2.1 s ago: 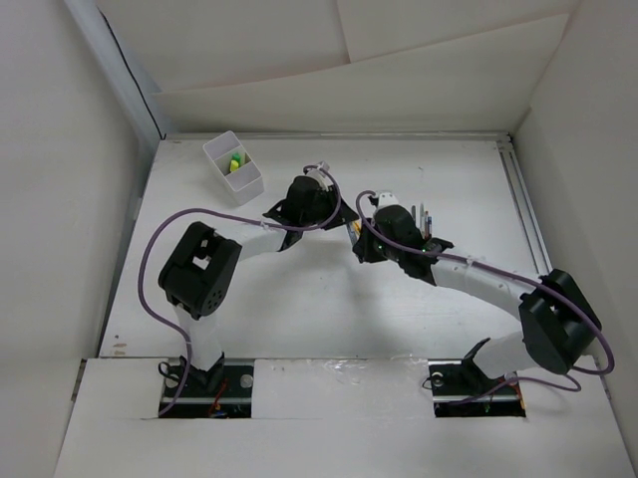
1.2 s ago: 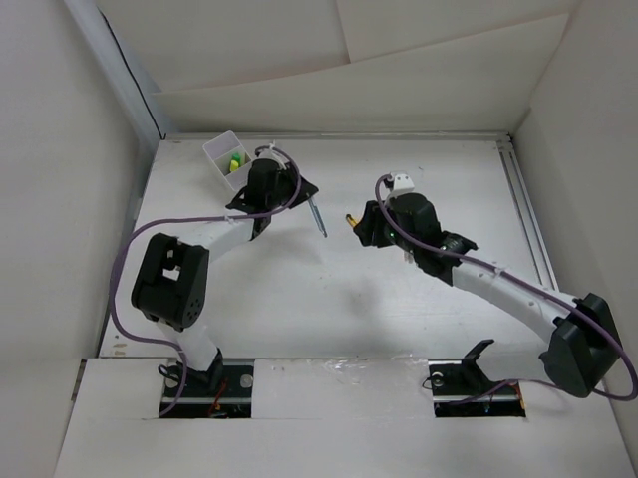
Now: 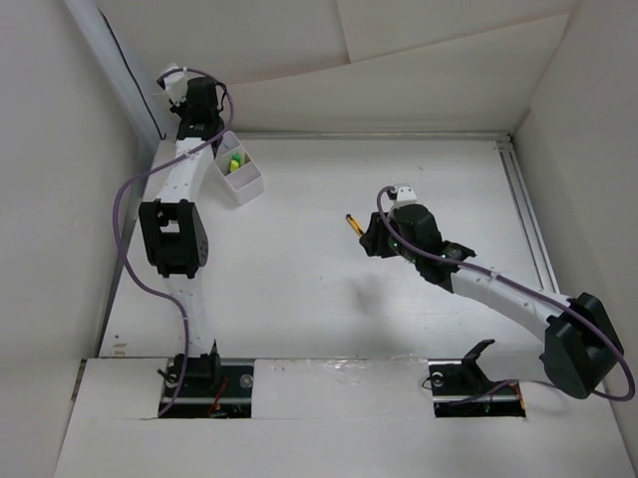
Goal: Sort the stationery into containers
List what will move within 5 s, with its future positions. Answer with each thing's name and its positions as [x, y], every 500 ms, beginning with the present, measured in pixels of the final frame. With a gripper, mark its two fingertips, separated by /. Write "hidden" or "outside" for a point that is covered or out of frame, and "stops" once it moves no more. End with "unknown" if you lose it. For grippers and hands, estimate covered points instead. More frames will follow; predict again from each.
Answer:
yellow utility knife: [357, 228] [357, 228] [357, 228] [357, 228] hidden hidden [363, 231] [358, 233] [351, 235] [341, 224] [326, 204]
left gripper: [219, 117]/[217, 125] [223, 122]/[219, 128] [227, 133]/[222, 138] [230, 137]/[221, 141] [245, 128]/[239, 138] [275, 146]/[270, 157] [308, 183]/[300, 193] [340, 207]/[330, 214] [352, 214]/[345, 219] [342, 205]/[336, 209] [326, 185]/[320, 191]

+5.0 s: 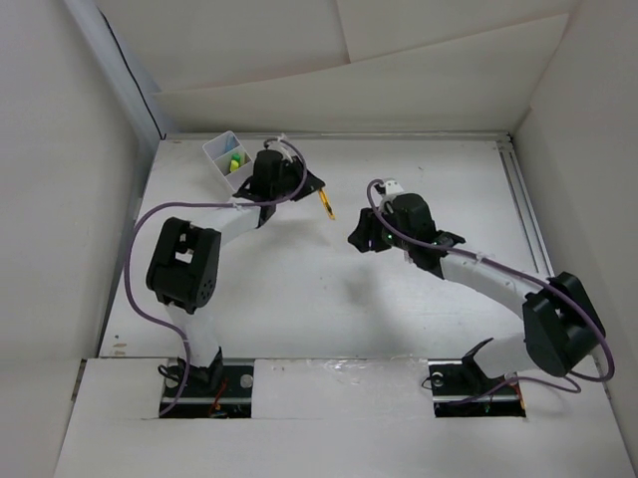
yellow utility knife: [326, 203] [254, 139] hidden hidden hidden hidden hidden hidden hidden hidden hidden
left gripper: [325, 184]/[319, 190] [252, 128]/[248, 134] [225, 119]/[221, 125] [229, 136]/[223, 139] [237, 147]/[230, 151] [248, 156]/[240, 161] [258, 165]/[250, 172] [269, 174]/[260, 182] [279, 183]/[270, 193] [290, 193]/[280, 203] [300, 202]/[290, 214]
right gripper: [348, 239]/[361, 252] [353, 237]/[367, 251] [354, 237]/[368, 250] [354, 236]/[368, 250] [356, 237]/[369, 250] [359, 238]/[370, 250] [361, 239]/[372, 250] [363, 240]/[374, 250] [365, 241]/[375, 249] [368, 242]/[377, 249] [370, 244]/[378, 249]

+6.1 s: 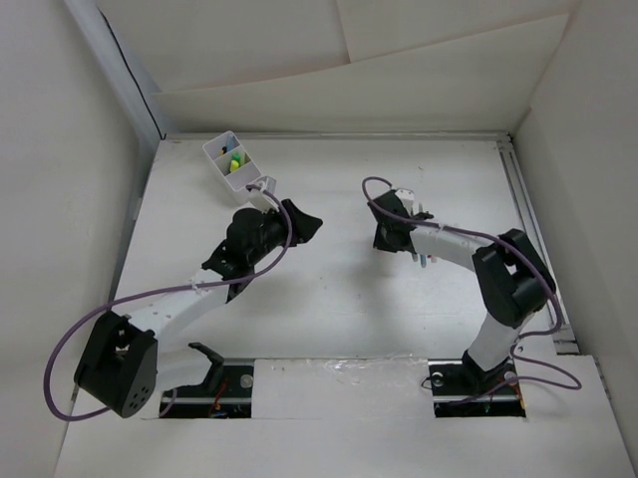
pink-orange pen: hidden [357, 229] [338, 225] [326, 224] [320, 224] [318, 222] [311, 214] [287, 174] hidden hidden [242, 158]
left gripper: [322, 221]/[311, 236] [328, 226]/[316, 237] [325, 207]/[317, 218] [330, 211]/[319, 213] [327, 212]/[318, 213] [324, 210]/[318, 211] [316, 203]/[310, 204] [287, 166]/[282, 169] [255, 142]/[250, 146] [243, 140]/[238, 143] [240, 142]/[235, 146]
right gripper: [375, 246]/[382, 249] [366, 252]/[371, 258] [370, 239]/[381, 243] [373, 229]/[378, 238] stops

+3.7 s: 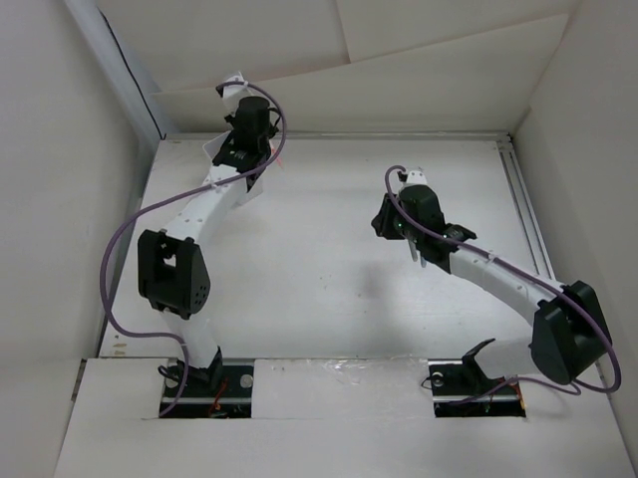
pink-orange pen: [273, 150] hidden hidden [242, 158] [242, 167] [244, 173] hidden hidden [254, 177] stops
left gripper: [271, 144]/[266, 148] [246, 141]/[240, 145] [241, 138]/[236, 142] [239, 143]/[234, 147] [237, 149]/[233, 153] [235, 153]/[232, 160] [270, 141]/[263, 146] [319, 172]/[309, 177] [353, 228]/[344, 238] [351, 228]/[341, 242] [346, 224]/[335, 239]
right gripper: [372, 223]/[379, 236] [371, 225]/[378, 237] [370, 227]/[377, 239] [369, 226]/[376, 238] [368, 225]/[376, 238] [369, 225]/[376, 237] [393, 225]/[400, 235] [413, 234]/[420, 241] [414, 247]/[424, 253] [408, 251]/[417, 257] [407, 248]/[414, 252]

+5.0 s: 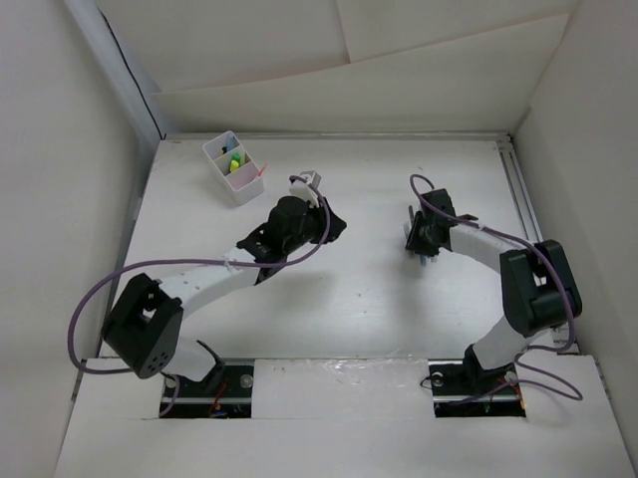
grey pen: [409, 242] [399, 240] [394, 242] [363, 232] [347, 229] [342, 231] [337, 231] [287, 191] hidden hidden hidden
left gripper: [346, 224]/[335, 239] [340, 221]/[329, 237] [338, 220]/[327, 237] [346, 215]/[336, 227] [347, 210]/[339, 219] [344, 210]/[337, 218] [340, 210]/[334, 218] [286, 177]/[280, 184] [259, 162]/[254, 167] [250, 159]/[244, 163] [249, 169]/[243, 172]
right gripper: [407, 248]/[414, 252] [396, 248]/[403, 251] [390, 253]/[397, 255] [362, 242]/[369, 249] [348, 241]/[355, 249] [344, 246]/[352, 253] [342, 246]/[357, 258] [354, 237]/[370, 254] [361, 233]/[377, 252] stops

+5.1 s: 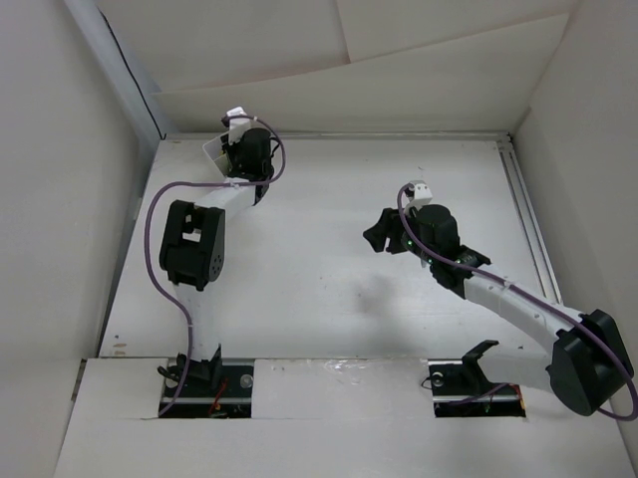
thin black pen: hidden hidden [414, 227] [414, 227] [414, 226] [408, 226] [398, 234] [361, 250] [351, 255] stops
left gripper: [249, 171]/[242, 174] [253, 159]/[241, 163] [333, 190]/[329, 208] [332, 212]/[323, 230] [333, 216]/[321, 235] [331, 216]/[319, 235] [330, 217]/[318, 235] [342, 221]/[331, 234] [343, 228]/[335, 236] stops
right gripper: [363, 234]/[378, 252] [396, 228]/[401, 244] [407, 244]/[417, 249] [400, 220]/[413, 225] [404, 216]/[415, 219] [403, 218]/[410, 221] [394, 225]/[401, 227] [356, 243]/[362, 248] [345, 248]/[352, 253] [343, 248]/[352, 254] [343, 247]/[356, 257]

